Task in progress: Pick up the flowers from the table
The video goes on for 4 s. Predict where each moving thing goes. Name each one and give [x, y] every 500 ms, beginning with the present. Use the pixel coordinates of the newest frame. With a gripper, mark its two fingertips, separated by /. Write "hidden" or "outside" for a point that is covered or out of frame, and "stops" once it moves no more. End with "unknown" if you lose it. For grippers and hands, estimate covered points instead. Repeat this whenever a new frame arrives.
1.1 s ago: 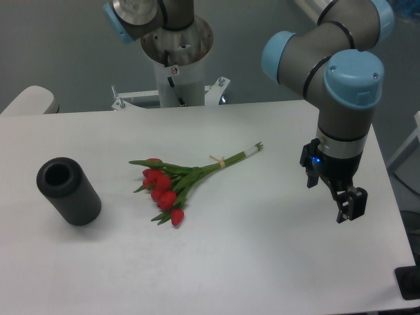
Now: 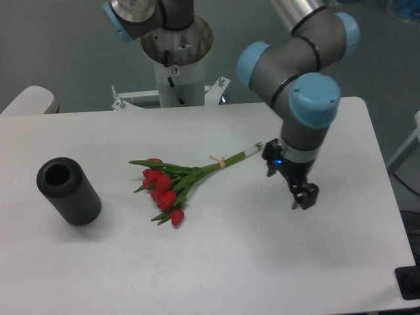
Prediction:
bouquet of red tulips: [185, 179] [185, 179] [185, 179] [185, 179] [185, 179] [185, 181] [188, 195] [190, 213] [189, 219]
gripper: [294, 204]/[271, 175] [245, 190]/[224, 163] [215, 181]/[196, 157] [200, 180]/[180, 157] [195, 186]/[176, 163] [191, 184]/[183, 175] [198, 193]/[190, 184] [207, 216]/[198, 206] [204, 227]/[193, 215]

